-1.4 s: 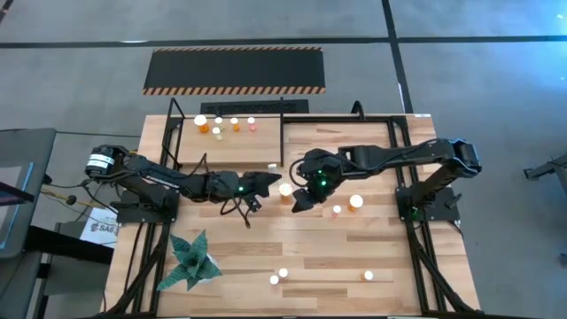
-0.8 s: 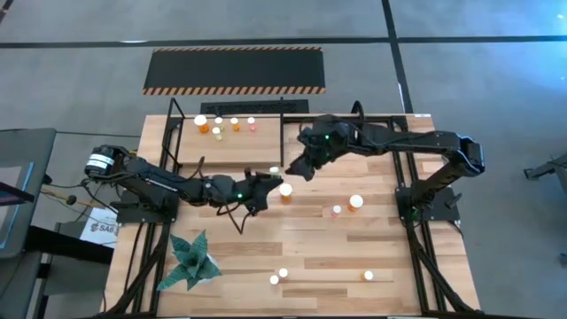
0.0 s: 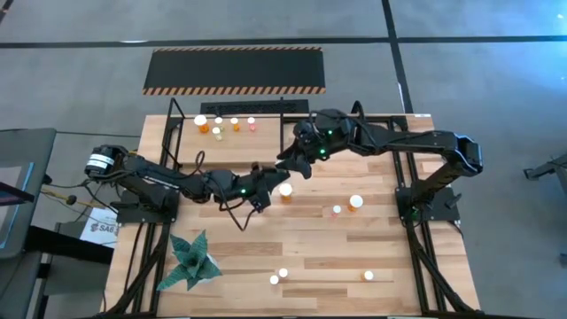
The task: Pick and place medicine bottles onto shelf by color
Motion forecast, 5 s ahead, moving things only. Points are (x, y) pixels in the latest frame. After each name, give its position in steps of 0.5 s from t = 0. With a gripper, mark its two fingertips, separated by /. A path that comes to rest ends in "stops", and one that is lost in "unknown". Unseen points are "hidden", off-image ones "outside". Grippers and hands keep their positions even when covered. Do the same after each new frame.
small green medicine bottle: hidden hidden hidden hidden (288, 152) hidden hidden hidden hidden (322, 153) (319, 150)
robot's left gripper: (290, 174)/(289, 171) (291, 174)/(290, 171) (292, 174)/(291, 172) (292, 174)/(291, 173) (292, 175)/(291, 174) (285, 160)/(285, 168) (271, 154)/(272, 165) (286, 185)/(284, 197) (282, 191)/(279, 203) (276, 190)/(273, 203) (275, 189)/(273, 202)
robot's right gripper: (278, 166)/(279, 157) (276, 171)/(276, 163) (276, 169)/(276, 165) (277, 167)/(277, 162) (280, 160)/(281, 156) (292, 141)/(294, 137) (314, 133)/(318, 129) (323, 152)/(328, 146) (314, 156)/(319, 152) (314, 150)/(319, 146) (312, 149)/(314, 144)

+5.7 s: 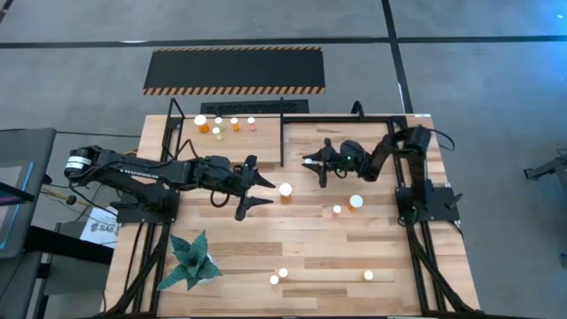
small green medicine bottle: (308, 163) (305, 166) (304, 168) (304, 171) stops
robot's left gripper: (275, 188)/(273, 201) (275, 187)/(273, 200) (275, 185)/(274, 198) (275, 182)/(274, 195) (273, 179)/(273, 192) (274, 178)/(275, 191) (276, 184)/(275, 197) (275, 186)/(273, 199) (276, 186)/(275, 198) (291, 188)/(291, 199) (290, 190)/(289, 206)
robot's right gripper: (302, 165)/(303, 159) (298, 167)/(299, 161) (297, 171)/(297, 164) (297, 172)/(298, 164) (298, 168)/(299, 157) (322, 165)/(324, 154) (327, 180)/(329, 168) (330, 185)/(333, 173) (335, 177)/(340, 166) stops

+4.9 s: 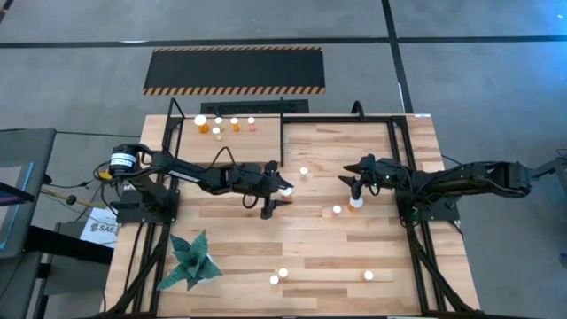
large orange medicine bottle: (285, 193) (285, 193) (285, 193) (285, 193) (284, 191) (272, 184) (260, 176) (231, 157) (209, 147) (203, 142) (201, 138)
robot's left gripper: (293, 189)/(291, 204) (288, 185)/(287, 200) (290, 178)/(291, 195) (288, 179)/(290, 197) (287, 182)/(289, 195) (290, 187)/(291, 196) (269, 173)/(271, 183) (222, 145)/(230, 150) (202, 143)/(212, 145) (198, 142)/(207, 142) (194, 137)/(203, 136)

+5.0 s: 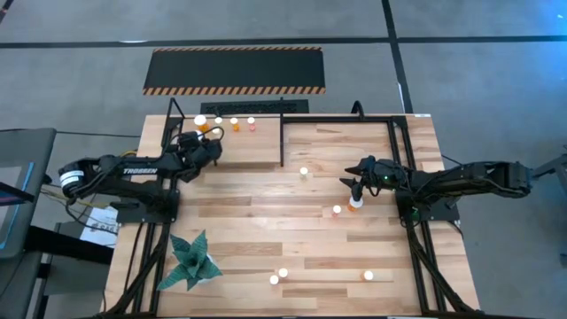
robot's left gripper: (194, 137)/(203, 136) (197, 138)/(206, 137) (195, 136)/(204, 135) (197, 135)/(206, 134) (195, 135)/(206, 134) (194, 135)/(205, 134) (193, 132)/(206, 130) (192, 124)/(206, 124) (223, 134)/(234, 140) (259, 177)/(264, 190) (281, 228)/(278, 245)

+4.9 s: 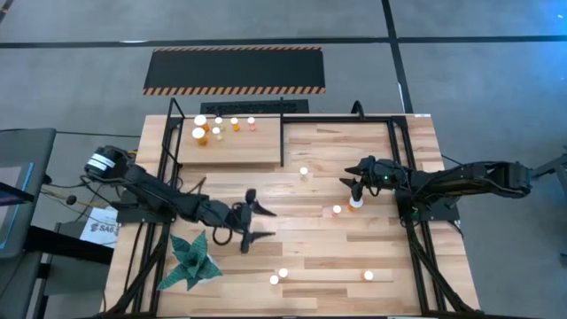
small pink medicine bottle: (274, 280) (274, 280) (274, 280) (274, 280) (274, 280) (274, 280) (274, 280) (274, 280) (274, 279) (273, 275) (262, 244)
robot's left gripper: (278, 219)/(276, 235) (293, 249)/(288, 266) (291, 255)/(283, 271) (293, 250)/(287, 266) (284, 257)/(283, 274) (277, 270)/(277, 288) (277, 271)/(277, 290) (276, 268)/(277, 286) (276, 273)/(276, 283) (276, 274)/(276, 281) (268, 243)/(269, 249)

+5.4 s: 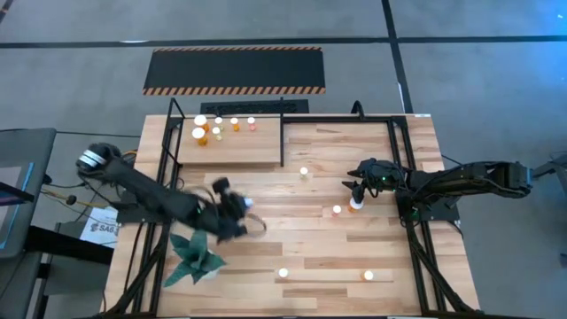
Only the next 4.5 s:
small pink medicine bottle: (247, 204) (249, 180) (251, 156) (253, 136) stops
robot's left gripper: (248, 194)/(250, 199) (228, 154)/(232, 157) (247, 147)/(251, 150) (252, 134)/(256, 136) (249, 132)/(253, 134) (251, 133)/(255, 136) (251, 134)/(255, 136) (250, 134)/(255, 138) (249, 129)/(256, 134) (249, 122)/(257, 128)

